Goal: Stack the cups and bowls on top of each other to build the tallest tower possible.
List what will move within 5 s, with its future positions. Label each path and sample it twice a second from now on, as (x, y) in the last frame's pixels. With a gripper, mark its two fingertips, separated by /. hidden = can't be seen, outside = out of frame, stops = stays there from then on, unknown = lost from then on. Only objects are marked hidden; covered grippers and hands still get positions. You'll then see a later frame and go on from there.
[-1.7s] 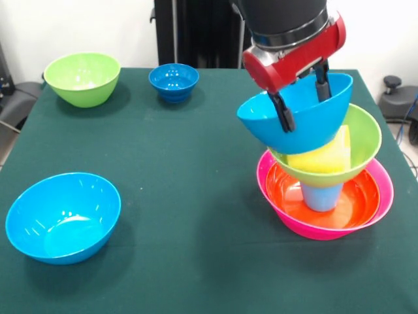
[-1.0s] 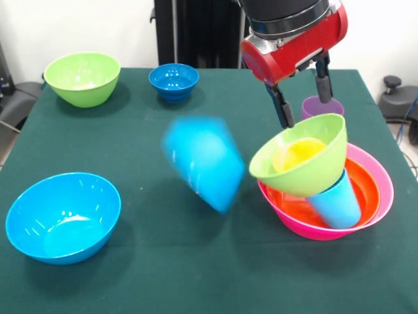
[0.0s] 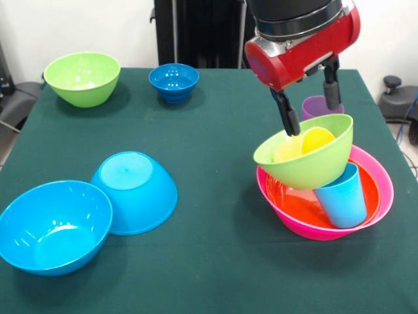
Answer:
gripper: (337, 112)/(308, 131) (293, 91)/(265, 108) (260, 73)/(232, 88) (237, 108)/(208, 116) (210, 114)/(181, 117) (210, 105)/(184, 106) (263, 121)/(237, 124) (290, 128)/(263, 131) (261, 103)/(233, 105) (276, 102)/(248, 104) (297, 99)/(270, 102)

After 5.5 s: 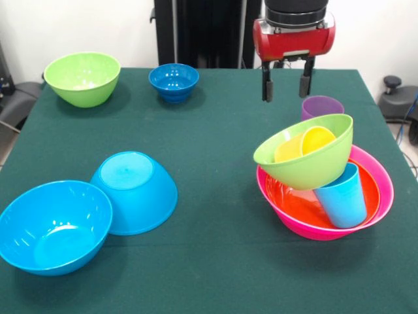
gripper: (304, 98)/(277, 101) (312, 97)/(285, 100) (312, 103)/(287, 107) (311, 111)/(286, 115) (309, 114)/(285, 118) (310, 116)/(285, 120) (309, 125)/(285, 129) (308, 129)/(285, 133) stops

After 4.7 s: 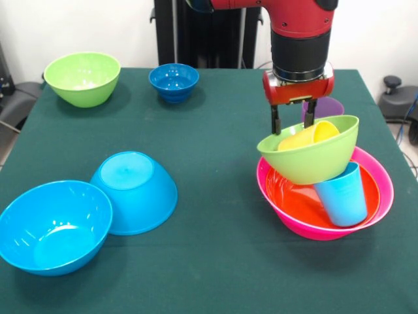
gripper: (308, 130)/(285, 134) (309, 130)/(285, 134) (311, 131)/(287, 134) (314, 134)/(290, 138) (315, 135)/(291, 139) (315, 136)/(291, 140) (318, 126)/(293, 130) (322, 112)/(295, 116) (323, 112)/(297, 115) (326, 110)/(302, 114) (323, 112)/(300, 116)

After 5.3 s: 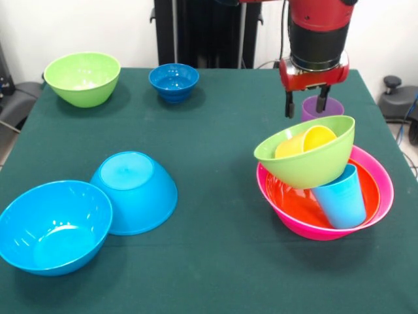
green bowl: (308, 152) (308, 152) (308, 152) (308, 152) (308, 152) (308, 152) (308, 152) (301, 154) (297, 156) (296, 156) (298, 161)
yellow cup: (306, 147) (306, 147) (306, 147) (306, 147) (306, 147) (306, 147) (306, 147) (301, 152) (294, 160) (292, 165) (294, 170)
purple cup: (321, 119) (321, 119) (321, 119) (321, 119) (322, 120) (320, 119) (323, 119) (314, 106) (298, 94) (287, 91) (289, 83)
gripper: (320, 113)/(298, 117) (310, 116)/(288, 120) (307, 118)/(286, 121) (309, 118)/(288, 121) (316, 123)/(296, 127) (306, 131)/(305, 131) (307, 131)/(307, 131) (299, 122)/(299, 122) (281, 107)/(281, 107) (266, 105)/(266, 105) (268, 98)/(268, 98)

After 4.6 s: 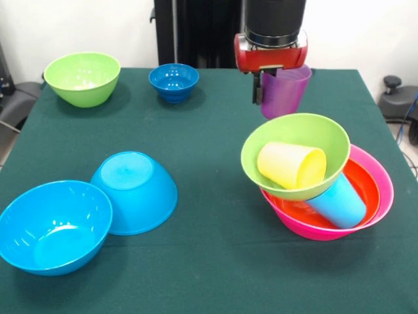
yellow cup: (292, 166) (294, 171) (295, 148) (295, 156) stops
light blue cup: (335, 198) (338, 197) (344, 189) stops
purple cup: (285, 90) (290, 82) (298, 72) (305, 59) (309, 67) (306, 90) (302, 108) (300, 119) (299, 130) (301, 140) (309, 148)
gripper: (266, 104)/(266, 104) (269, 97)/(269, 97) (272, 87)/(272, 87) (278, 73)/(278, 73) (284, 75)/(284, 75) (281, 105)/(281, 105) (277, 122)/(277, 122) (277, 129)/(277, 129) (276, 141)/(276, 141) (276, 152)/(276, 152) (282, 158)/(282, 158)

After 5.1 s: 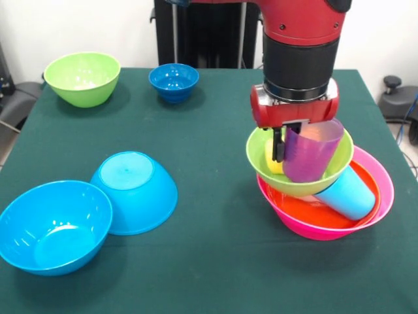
purple cup: (312, 149) (305, 154) (301, 153) (292, 152) stops
gripper: (286, 161)/(286, 161) (310, 159)/(282, 163) (313, 150)/(285, 153) (317, 119)/(287, 123) (301, 106)/(270, 108) (269, 99)/(237, 101) (200, 93)/(171, 94) (133, 91)/(106, 92) (150, 92)/(125, 95) (202, 90)/(180, 97) (225, 87)/(207, 96)

